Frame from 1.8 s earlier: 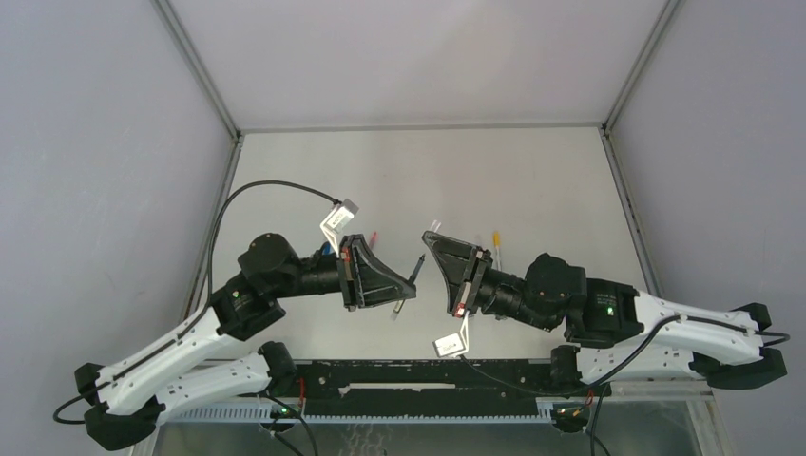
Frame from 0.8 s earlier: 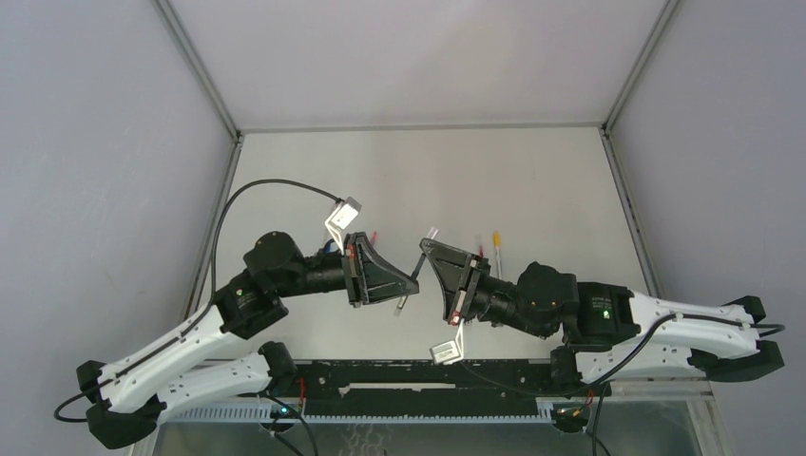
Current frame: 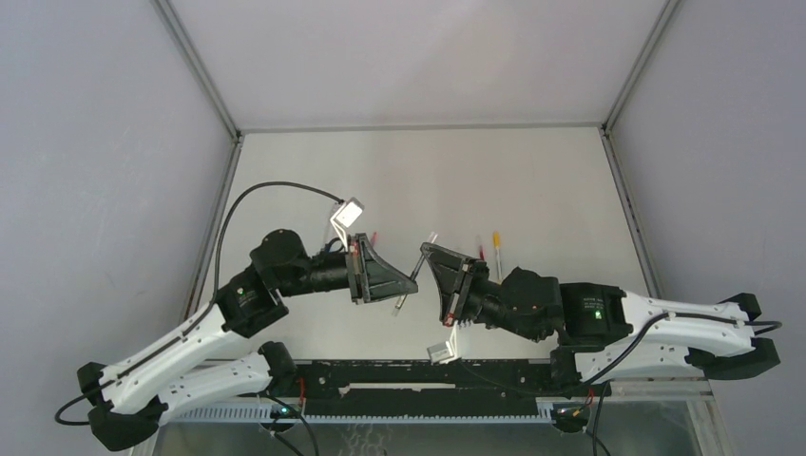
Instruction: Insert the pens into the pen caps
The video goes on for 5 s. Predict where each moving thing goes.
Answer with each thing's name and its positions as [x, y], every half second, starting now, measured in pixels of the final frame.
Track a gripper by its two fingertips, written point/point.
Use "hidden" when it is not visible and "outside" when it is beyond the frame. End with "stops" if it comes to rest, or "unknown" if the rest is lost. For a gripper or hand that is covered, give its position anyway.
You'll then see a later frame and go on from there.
black pen: [411, 283] [413, 284] [411, 286] [409, 286] [409, 285] [412, 281] [413, 278] [407, 278] [396, 276] [379, 269] [368, 266]
robot's left gripper: [416, 284]/[416, 284] [419, 283]/[419, 283] [417, 285]/[417, 285] [416, 286]/[416, 286] [416, 285]/[416, 285] [418, 282]/[418, 282] [417, 282]/[417, 282] [414, 281]/[414, 281] [400, 276]/[400, 276] [379, 264]/[379, 264] [377, 264]/[377, 264]
robot's right gripper: [423, 249]/[423, 249] [421, 251]/[421, 251] [419, 257]/[419, 257] [418, 261]/[418, 261] [419, 261]/[419, 261] [422, 256]/[422, 256] [426, 251]/[426, 251] [436, 248]/[436, 248] [420, 268]/[420, 268] [438, 244]/[438, 244] [440, 236]/[440, 236]

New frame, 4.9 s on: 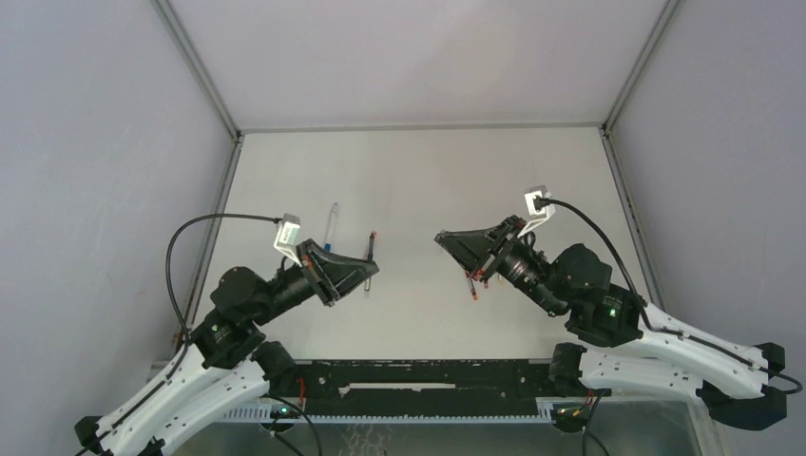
black pen: [369, 266] [364, 266] [362, 267] [372, 265] [382, 263] [392, 263] [401, 262] [402, 264] [403, 266] [378, 261] [361, 248]
clear pen cap: [440, 236] [441, 229] [440, 221] [428, 211] [418, 205] [420, 211] [421, 215] [420, 206] [419, 197] [405, 175] [421, 196]
robot's left gripper: [377, 264]/[377, 264] [379, 273]/[379, 273] [372, 267]/[372, 267] [381, 266]/[381, 266] [390, 265]/[390, 265] [402, 265]/[402, 265] [406, 265]/[406, 265] [402, 271]/[402, 271] [410, 270]/[410, 270] [389, 262]/[389, 262] [371, 249]/[371, 249]
robot's right gripper: [441, 234]/[441, 234] [442, 241]/[442, 241] [431, 220]/[431, 220] [414, 211]/[414, 211] [411, 210]/[411, 210] [412, 212]/[412, 212] [414, 222]/[414, 222] [422, 216]/[422, 216] [418, 203]/[418, 203] [397, 178]/[397, 178] [407, 193]/[407, 193]

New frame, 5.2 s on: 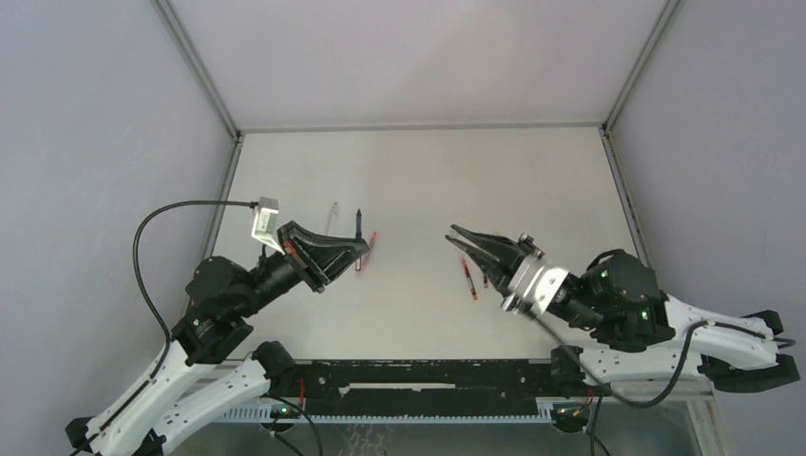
black pen: [359, 243] [351, 244] [347, 248] [343, 251] [339, 254] [341, 259] [354, 264] [362, 270] [368, 277] [368, 285] [373, 293]
clear pen cap: hidden hidden hidden hidden hidden hidden [469, 209] [445, 207] [416, 214] [413, 241] [418, 254]
robot's left gripper: [368, 242]/[368, 242] [361, 244]/[361, 244] [350, 250]/[350, 250] [347, 253]/[347, 253] [347, 253]/[347, 253] [349, 257]/[349, 257] [359, 267]/[359, 267] [373, 268]/[373, 268] [377, 278]/[377, 278] [375, 286]/[375, 286] [380, 296]/[380, 296]
robot's right gripper: [446, 230]/[446, 230] [444, 257]/[444, 257] [421, 299]/[421, 299] [422, 304]/[422, 304] [414, 301]/[414, 301] [422, 298]/[422, 298] [451, 228]/[451, 228] [433, 202]/[433, 202] [404, 217]/[404, 217] [404, 248]/[404, 248] [411, 262]/[411, 262]

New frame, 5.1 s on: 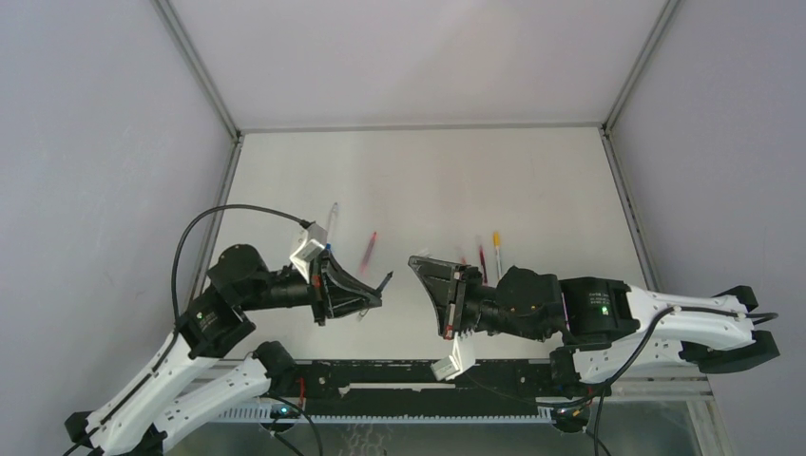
black pen: [375, 296] [377, 299] [377, 300] [377, 300] [377, 300] [374, 309] [369, 318] [366, 325] [366, 326] [373, 294] [353, 270]
clear pen cap: [419, 256] [413, 259] [407, 266] [404, 269] [400, 275] [397, 284] [392, 295] [388, 303] [386, 301] [387, 267] [358, 243]
robot's left gripper: [383, 298]/[383, 298] [383, 300]/[383, 300] [384, 302]/[384, 302] [384, 302]/[384, 302] [384, 303]/[384, 303] [383, 312]/[383, 312] [376, 317]/[376, 317] [374, 330]/[374, 330] [375, 327]/[375, 327] [381, 295]/[381, 295] [364, 271]/[364, 271]
robot's right gripper: [412, 262]/[412, 262] [406, 265]/[406, 265] [402, 271]/[402, 271] [399, 277]/[399, 277] [396, 282]/[396, 282] [392, 293]/[392, 293] [386, 304]/[386, 304] [381, 319]/[381, 319] [379, 313]/[379, 313] [373, 358]/[368, 362] [376, 346]/[372, 342]

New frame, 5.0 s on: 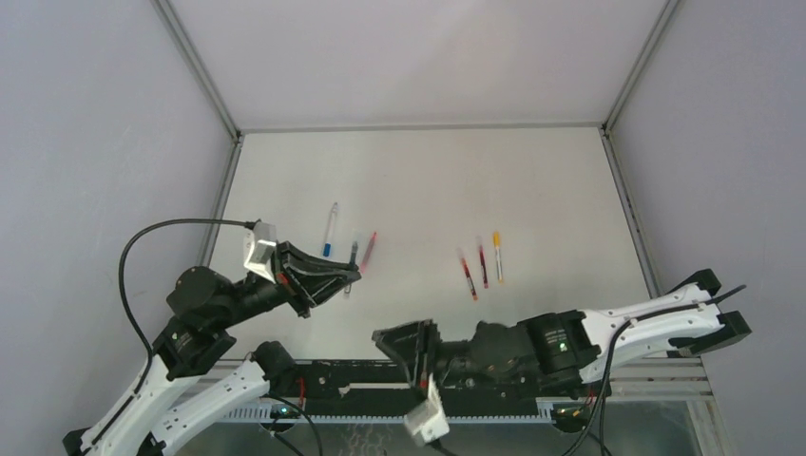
robot's left gripper: [361, 269]/[361, 269] [355, 255]/[355, 255] [362, 258]/[362, 258] [363, 260]/[363, 260] [366, 268]/[366, 268] [369, 287]/[369, 287] [371, 304]/[371, 304] [375, 279]/[375, 279] stops
robot's right gripper: [377, 340]/[374, 334] [398, 224]/[408, 213] [344, 227]/[361, 213] [347, 228]/[353, 224] [354, 234]/[354, 234] [352, 261]/[352, 261] [351, 279]/[351, 279] [365, 292]/[370, 271] [370, 272]/[377, 253] [360, 265]/[366, 250] [354, 268]/[357, 261]

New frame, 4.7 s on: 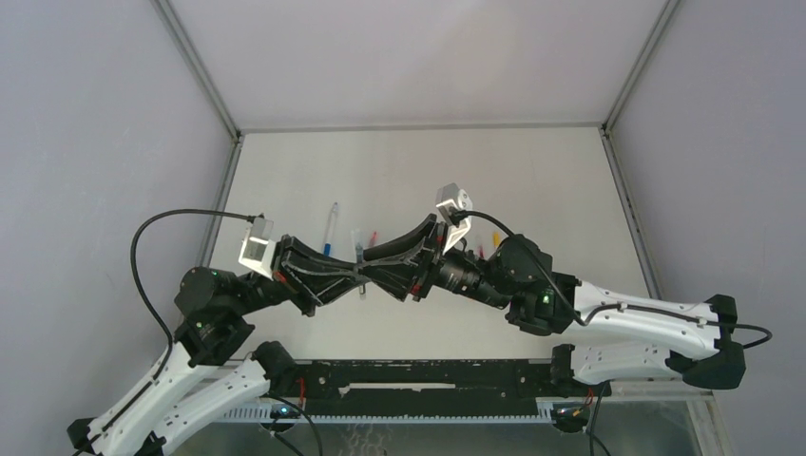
black pen: [360, 270] [361, 274] [371, 278] [383, 276] [400, 260] [434, 255] [445, 278] [448, 296] [452, 292] [457, 292] [461, 291]
clear pen cap: [358, 239] [359, 243] [372, 250] [385, 264] [398, 250] [430, 234] hidden hidden hidden hidden [458, 270]
robot's left gripper: [372, 270]/[372, 270] [373, 275]/[373, 276] [373, 262]/[370, 292] [354, 251]/[362, 281] [337, 242]/[356, 259] [333, 246]/[359, 253] [332, 249]/[357, 254] [330, 251]/[354, 256] [330, 252]/[355, 257] [330, 255]/[357, 258] [338, 255]/[368, 258]
robot's right gripper: [356, 266]/[361, 254] [355, 266]/[355, 266] [366, 268]/[366, 268] [381, 273]/[381, 273] [393, 258]/[393, 258] [439, 233]/[439, 233] [445, 282]/[445, 282] [448, 290]/[448, 290] [449, 287]/[456, 285] [443, 273]/[453, 271] [454, 267]/[464, 264]

